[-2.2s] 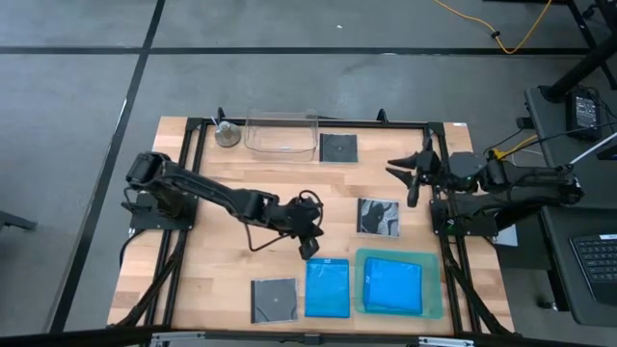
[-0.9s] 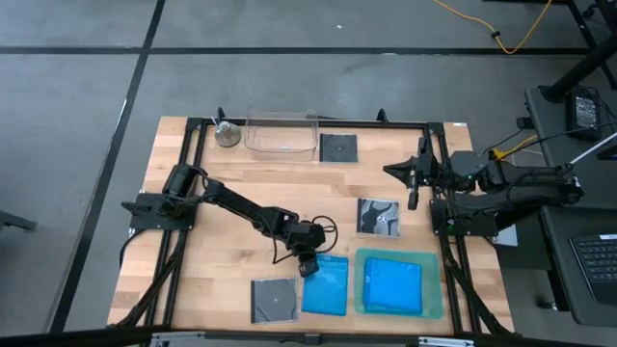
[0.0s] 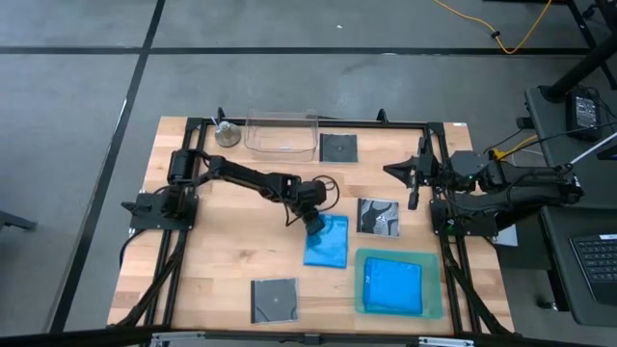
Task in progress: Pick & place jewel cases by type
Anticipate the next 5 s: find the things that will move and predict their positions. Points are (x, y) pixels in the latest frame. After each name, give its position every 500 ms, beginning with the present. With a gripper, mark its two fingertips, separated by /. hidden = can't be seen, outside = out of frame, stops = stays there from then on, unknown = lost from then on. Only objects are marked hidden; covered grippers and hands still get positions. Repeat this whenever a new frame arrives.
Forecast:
blue Blu-ray case: (326, 241) (322, 229) (315, 221) stops
robot's left gripper: (313, 218)/(313, 218) (307, 209)/(307, 209) (300, 202)/(300, 202) (300, 187)/(301, 187) (282, 194)/(282, 194) (278, 205)/(281, 207) (280, 203)/(281, 203) (290, 215)/(294, 215) (284, 213)/(292, 214) (284, 218)/(294, 219) (292, 221)/(301, 222)
robot's right gripper: (383, 169)/(384, 168) (374, 175)/(374, 173) (361, 185)/(361, 184) (353, 189)/(353, 189) (344, 198)/(345, 195) (338, 210)/(341, 204) (340, 203)/(340, 202) (341, 213)/(341, 213) (335, 216)/(335, 216) stops

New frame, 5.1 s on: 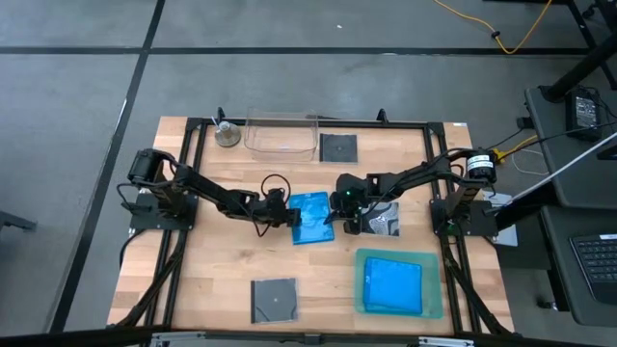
blue Blu-ray case: (311, 218) (311, 217) (312, 215) (313, 213) (311, 212) (310, 209) (306, 196) (303, 181) (298, 170) (293, 160) (290, 153)
robot's left gripper: (292, 220)/(302, 220) (293, 216)/(303, 217) (295, 216)/(304, 216) (303, 212)/(311, 212) (295, 215)/(303, 215) (299, 215)/(301, 215) (293, 199)/(294, 200) (290, 183)/(291, 184) (284, 173)/(285, 175) (276, 166)/(277, 168) (272, 159)/(273, 162)
robot's right gripper: (333, 220)/(332, 220) (332, 219)/(332, 219) (333, 220)/(333, 219) (332, 219)/(332, 219) (332, 219)/(332, 219) (333, 218)/(333, 218) (343, 191)/(343, 190) (350, 174)/(350, 174) (366, 166)/(366, 165) (386, 163)/(386, 163) (387, 164)/(387, 163)

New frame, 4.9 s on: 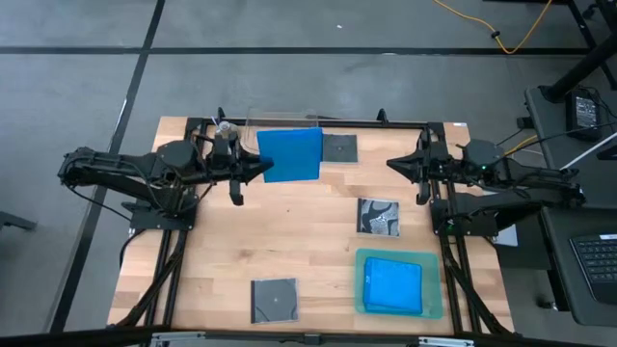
blue Blu-ray case: (290, 154) (287, 149) (286, 153) (289, 157) (289, 159) (285, 166) (284, 173) (283, 184) (282, 179) (281, 173) (281, 167)
robot's left gripper: (273, 160)/(273, 162) (269, 152)/(269, 155) (268, 154)/(269, 158) (268, 154)/(268, 157) (268, 154)/(268, 156) (264, 162)/(265, 164) (262, 169)/(263, 171) (263, 177)/(263, 180) (263, 177)/(264, 181) (263, 172)/(263, 175) (263, 171)/(263, 174)

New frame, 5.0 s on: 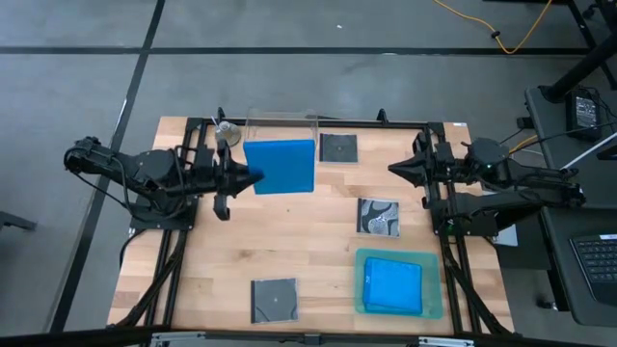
blue Blu-ray case: (281, 167) (281, 163) (281, 160) (283, 171) (286, 178) (306, 177) (318, 177) (329, 176) stops
robot's left gripper: (263, 171)/(263, 174) (263, 171)/(263, 172) (263, 168)/(263, 168) (265, 178)/(265, 177) (267, 183)/(267, 184) (289, 181)/(289, 182) (304, 179)/(304, 180) (311, 179)/(312, 181) stops
robot's right gripper: (389, 169)/(388, 168) (389, 173)/(389, 172) (390, 176)/(389, 175) (390, 179)/(390, 177) (392, 180)/(392, 179) (376, 173)/(375, 170) (366, 175)/(363, 167) (353, 177)/(350, 169) (347, 178)/(345, 171) (347, 177)/(346, 176) (347, 178)/(346, 176)

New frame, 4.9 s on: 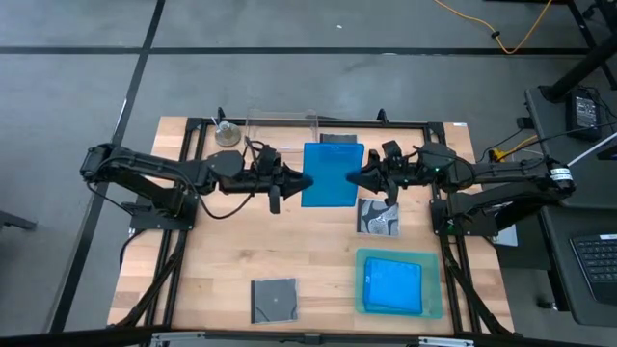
blue Blu-ray case: (333, 174) (335, 186) (351, 218) (382, 216) (405, 233) (404, 244) (402, 261) (399, 272) (397, 283) stops
robot's left gripper: (313, 178)/(313, 182) (297, 168)/(298, 173) (294, 165)/(295, 170) (294, 164)/(295, 169) (294, 162)/(295, 167) (293, 161)/(295, 166) (293, 160)/(295, 165) (293, 161)/(295, 166) (293, 159)/(295, 164) stops
robot's right gripper: (347, 178)/(346, 176) (351, 186)/(350, 185) (366, 213)/(365, 212) (395, 211)/(394, 210) (412, 224)/(411, 222) (410, 233)/(408, 232) (404, 250)/(403, 248) (397, 258)/(397, 257) (396, 270)/(396, 269) (399, 276)/(398, 274) (398, 277)/(397, 275)

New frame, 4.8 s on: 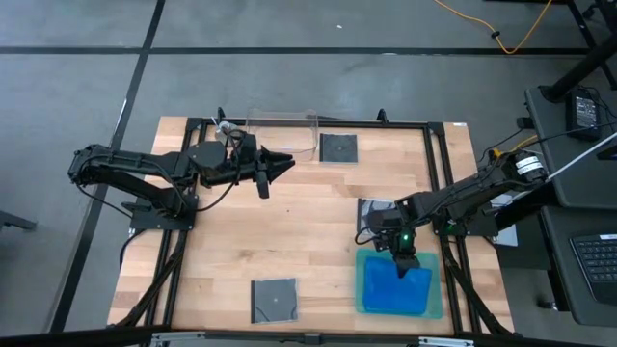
robot's right gripper: (400, 277)/(400, 276) (398, 277)/(397, 275) (399, 278)/(398, 276) (395, 278)/(394, 276) (400, 277)/(398, 269) (396, 252)/(393, 240) (378, 227)/(377, 213) (391, 205)/(396, 194) (414, 213)/(415, 212) (412, 218)/(412, 217) (407, 224)/(407, 224)

